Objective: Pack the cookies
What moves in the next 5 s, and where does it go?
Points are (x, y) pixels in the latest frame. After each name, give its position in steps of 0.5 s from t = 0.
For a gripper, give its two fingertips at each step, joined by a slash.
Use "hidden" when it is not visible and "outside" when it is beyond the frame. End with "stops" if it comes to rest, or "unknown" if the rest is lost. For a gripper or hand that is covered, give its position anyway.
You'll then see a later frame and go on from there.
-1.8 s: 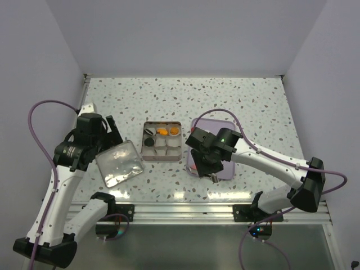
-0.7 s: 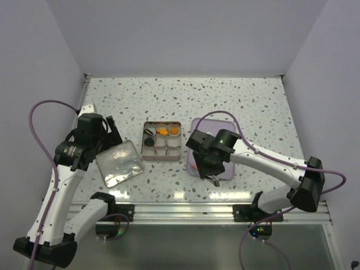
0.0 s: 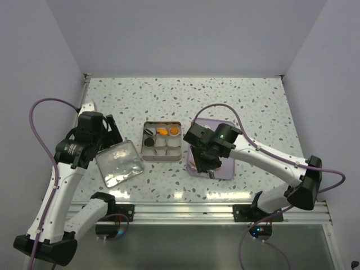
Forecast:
pink round cookie: (194, 164) (169, 139) (163, 139) (161, 141) stops
metal tongs: (202, 168) (177, 144) (171, 142) (167, 141) (166, 141) (165, 141) (170, 138) (198, 145) (220, 158) (218, 160) (218, 162)
robot's right gripper: (200, 172)/(208, 170) (177, 148)/(185, 146) (164, 145)/(171, 143) (167, 140)/(175, 138) (166, 141)/(174, 139) (166, 144)/(174, 141) (166, 143)/(176, 140) (202, 142)/(213, 141) (219, 163)/(230, 161) (216, 163)/(227, 162) (215, 166)/(224, 166)

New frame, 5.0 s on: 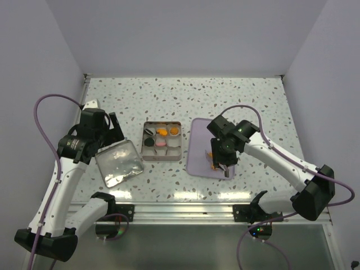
orange swirl cookie: (212, 156) (201, 141) (183, 133) (173, 136) (174, 142) (174, 143) (174, 143) (174, 143) (174, 143) (174, 143) hidden
orange flower-shaped cookie: (215, 165) (215, 165) (215, 165) (215, 165) (215, 165) (215, 165) (216, 165) (216, 164) (215, 161) (195, 148) (153, 142)
metal tongs: (218, 163) (208, 147) (192, 138) (181, 138) (181, 140) (190, 141) (205, 150) (216, 162) (222, 169) (202, 155) (164, 147)
robot's right gripper: (216, 166)/(224, 166) (209, 155)/(217, 155) (190, 138)/(197, 137) (180, 140)/(187, 139) (179, 142)/(188, 141) (183, 140)/(192, 139) (212, 163)/(222, 162) (220, 173)/(231, 173) (222, 175)/(230, 175) (202, 150)/(210, 150) (162, 149)/(169, 148)

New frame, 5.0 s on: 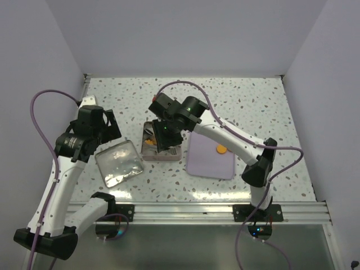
orange flower-shaped cookie: (150, 142) (148, 145) (145, 151) stops
orange round cookie: (222, 148) (222, 148) (222, 148) (222, 148) hidden (222, 148) (221, 147) (218, 150) (193, 126) (162, 142) (160, 150)
metal tongs: (160, 147) (157, 148) (159, 148) (191, 136) (220, 155) (227, 157) (225, 156) (223, 154) (202, 129) (173, 144) (169, 150)
robot's left gripper: (93, 138)/(116, 131) (87, 137)/(110, 130) (88, 136)/(112, 130) (92, 135)/(115, 130) (97, 126)/(121, 123) (96, 126)/(121, 123) (96, 124)/(120, 122) (96, 124)/(120, 121) (100, 121)/(124, 118) (101, 122)/(124, 118) (96, 125)/(120, 120)
robot's right gripper: (160, 150)/(167, 148) (156, 151)/(164, 150) (155, 153)/(165, 150) (188, 139)/(197, 139) (218, 159)/(228, 158) (225, 162)/(236, 163) (222, 159)/(233, 160) (222, 158)/(230, 159) (200, 131)/(208, 131) (173, 146)/(180, 145) (169, 152)/(176, 151)

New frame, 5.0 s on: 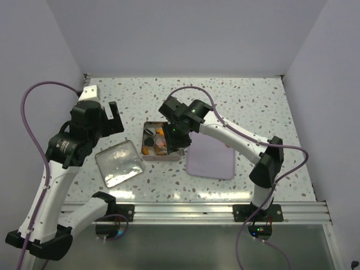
orange fish-shaped cookie: (229, 141) (229, 141) (229, 141) (229, 141) (229, 141) (229, 141) (231, 142) (229, 139) (222, 131) (182, 133) (176, 144)
metal tongs: (169, 150) (169, 149) (176, 145) (214, 133) (229, 144) (232, 145) (232, 146) (232, 151) (227, 137) (194, 141) (186, 150)
robot's right gripper: (169, 152)/(176, 151) (168, 151)/(177, 149) (168, 149)/(177, 147) (215, 134)/(225, 135) (229, 149)/(239, 151) (229, 148)/(239, 150) (227, 147)/(236, 149) (229, 154)/(235, 155) (226, 140)/(232, 142) (194, 144)/(200, 145) (183, 153)/(189, 153)

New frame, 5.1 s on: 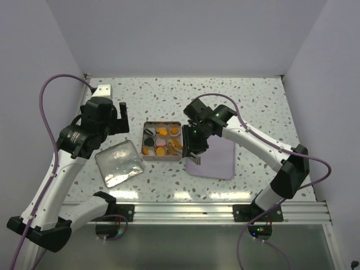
metal tongs: (184, 151) (187, 150) (193, 133) (227, 111) (232, 102) (225, 112) (222, 103) (220, 98) stops
robot's left gripper: (100, 123)/(124, 122) (101, 123)/(125, 122) (100, 121)/(125, 119) (100, 123)/(124, 121) (102, 125)/(126, 123) (105, 125)/(129, 122) (110, 124)/(132, 122) (108, 124)/(131, 121) (105, 126)/(128, 123) (106, 136)/(129, 133) (115, 143)/(135, 141)
robot's right gripper: (184, 156)/(190, 156) (185, 159)/(193, 159) (194, 133)/(203, 133) (228, 112)/(236, 116) (229, 102)/(236, 106) (222, 111)/(228, 114) (218, 102)/(222, 107) (215, 95)/(220, 104) (215, 100)/(225, 112) (212, 102)/(227, 112) (210, 123)/(227, 128)

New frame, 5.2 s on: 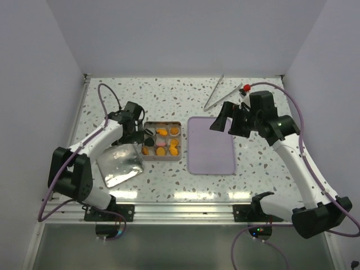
square tin lid with rabbit picture: (119, 164) (119, 164) (115, 164) (113, 159) (130, 129) (146, 100) (161, 77) (163, 80) (164, 88) (174, 102) (181, 109)
robot's left gripper: (118, 145)/(137, 143) (123, 150)/(136, 149) (129, 153)/(135, 152) (126, 143)/(126, 143) (128, 69)/(128, 69) (145, 61)/(145, 61) (144, 69)/(144, 69) (143, 70)/(143, 70) (142, 76)/(139, 74) (143, 94)/(145, 86) (132, 108)/(141, 97)
robot's right gripper: (211, 127)/(228, 131) (213, 132)/(231, 135) (214, 133)/(232, 137) (211, 128)/(227, 132) (190, 89)/(192, 100) (185, 65)/(180, 77) (179, 66)/(173, 77) (181, 78)/(178, 80) (185, 83)/(184, 84) (189, 91)/(188, 92) (197, 114)/(197, 115)

